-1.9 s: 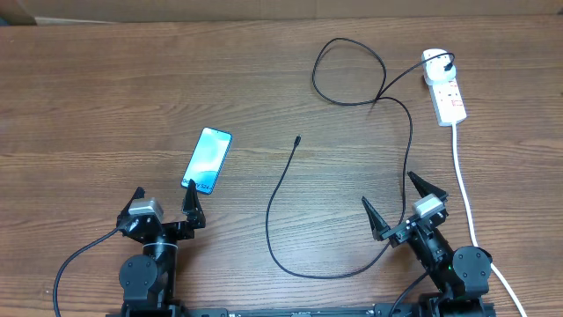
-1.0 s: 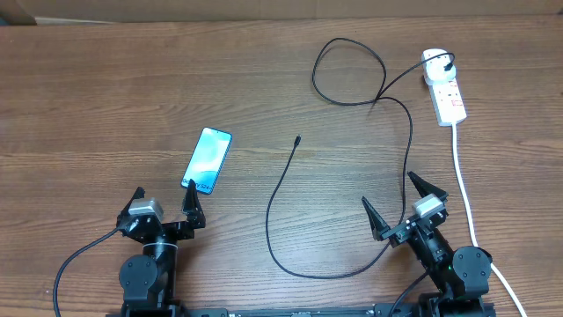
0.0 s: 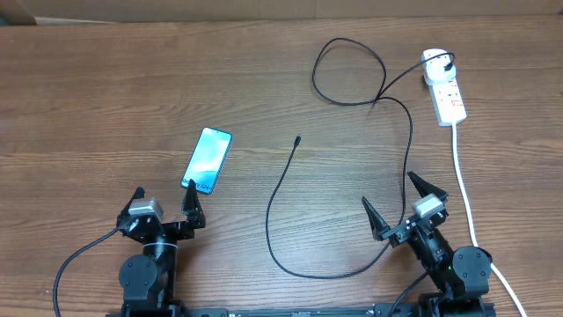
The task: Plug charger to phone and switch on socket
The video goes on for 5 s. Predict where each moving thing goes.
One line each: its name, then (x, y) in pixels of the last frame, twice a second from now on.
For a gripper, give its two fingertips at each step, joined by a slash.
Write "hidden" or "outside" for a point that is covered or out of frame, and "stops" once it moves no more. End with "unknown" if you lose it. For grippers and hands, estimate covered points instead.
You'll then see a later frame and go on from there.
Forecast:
robot's left gripper: (143, 189)/(188, 183) (150, 188)/(194, 183) (180, 174)/(207, 202) (170, 152)/(216, 161) (174, 160)/(217, 151) (177, 173)/(219, 160) (185, 173)/(225, 173) (189, 160)/(227, 166) (192, 158)/(228, 165) (198, 160)/(226, 166) (197, 160)/(226, 166)

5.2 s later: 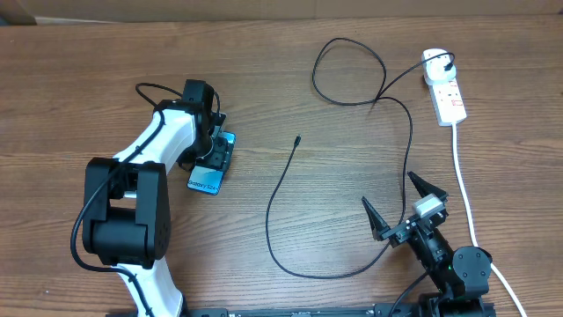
blue-screen smartphone: (212, 162) (222, 167) (260, 157) (282, 144) (292, 132) (299, 121) (294, 113) stops
robot's left gripper: (199, 161)/(226, 166) (209, 168)/(234, 170) (251, 173)/(270, 160) (292, 142)/(299, 118) (297, 141)/(301, 112) (296, 134)/(300, 104) (291, 127)/(294, 96) stops
robot's right gripper: (366, 198)/(408, 174) (366, 198)/(408, 174) (366, 198)/(408, 174) (366, 198)/(408, 174) (366, 198)/(408, 174) (366, 198)/(408, 174) (366, 198)/(408, 174) (366, 198)/(408, 174) (349, 223)/(377, 188) (369, 241)/(396, 188) (392, 184)/(437, 155)

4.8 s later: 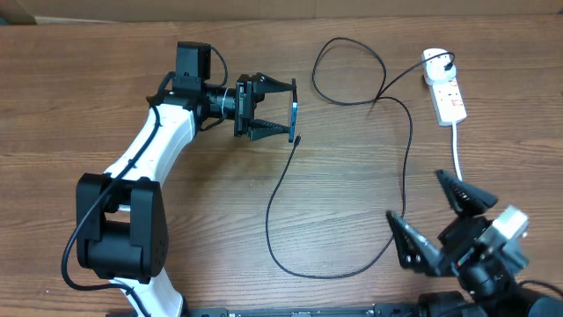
robot's right gripper: (394, 207)/(439, 169) (373, 153)/(412, 137) (337, 152)/(359, 144) (297, 150)/(340, 148) (273, 131)/(320, 126) (281, 122)/(316, 123) (281, 119)/(310, 119) (281, 125)/(305, 124) (286, 124)/(304, 124) (289, 123)/(302, 123) (291, 122)/(301, 122)

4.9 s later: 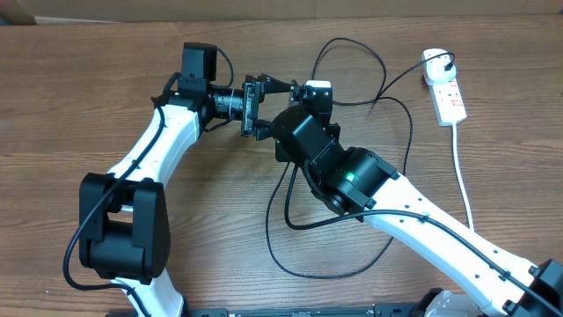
blue-screen smartphone: (295, 111) (294, 110) (294, 110) (296, 110) (295, 109) (291, 110) (298, 109) (321, 99) (359, 81) (358, 63) (344, 48)
robot's left gripper: (294, 124)/(298, 93) (294, 123)/(298, 93) (295, 123)/(298, 93) (296, 124)/(300, 94) (296, 124)/(300, 94) (296, 125)/(300, 91) (299, 129)/(306, 85) (293, 117)/(298, 74) (285, 100)/(291, 67) (289, 65)/(293, 45) (312, 65)/(312, 32)
robot's right gripper: (290, 122)/(301, 122) (290, 121)/(301, 121) (292, 121)/(299, 121) (289, 121)/(300, 121) (297, 121)/(300, 121) (299, 121)/(300, 121) (295, 121)/(295, 121) (329, 111)/(329, 111) (360, 93)/(360, 93) (364, 70)/(364, 70) (348, 57)/(348, 57)

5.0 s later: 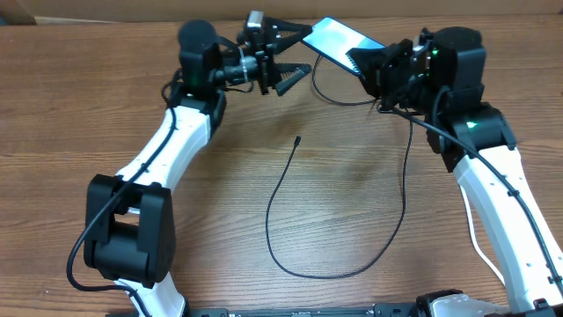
blue-screen smartphone: (344, 48) (330, 55) (328, 55) (321, 57) (314, 58) (306, 58) (288, 56) (267, 58) (246, 61) (230, 69) (221, 95)
robot's left gripper: (312, 65)/(312, 32) (320, 62)/(318, 33) (320, 56)/(318, 39) (319, 48)/(319, 46) (319, 47)/(319, 47) (310, 53)/(310, 52) (285, 46)/(285, 46) (278, 58)/(278, 58) (263, 58)/(263, 58) (234, 64)/(234, 64) (220, 96)/(220, 95)
robot's right gripper: (348, 57)/(348, 57) (330, 62)/(330, 62) (326, 64)/(326, 64) (321, 66)/(321, 66) (316, 57)/(324, 82) (357, 35)/(372, 71) (407, 80)/(434, 112) (392, 116)/(427, 139) (354, 132)/(387, 145) (320, 146)/(350, 153) (301, 144)/(325, 149)

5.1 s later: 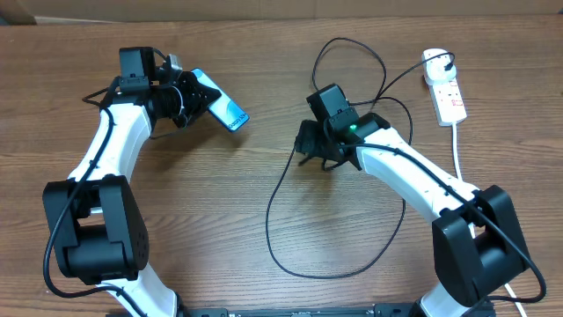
blue-screen smartphone: (218, 100) (216, 100) (217, 100) (217, 100) (217, 100) (218, 100) (220, 100) (223, 92) (230, 84) (238, 81) (238, 81)
robot's left gripper: (218, 96)/(218, 96) (216, 96)/(216, 96) (217, 96)/(217, 96) (217, 96)/(217, 96) (217, 96)/(217, 96) (218, 96)/(218, 96) (219, 96)/(219, 96) (221, 94)/(222, 94) (233, 75)/(234, 75) (239, 74)/(239, 74) (240, 74)/(240, 74)
robot's right gripper: (300, 140)/(324, 145) (291, 138)/(306, 143) (287, 147)/(304, 152) (290, 148)/(300, 151) (311, 150)/(311, 150) (322, 152)/(328, 154) (324, 153)/(324, 153) (327, 142)/(327, 142) (316, 176)/(316, 176) (315, 136)/(331, 143) (309, 134)/(324, 143)

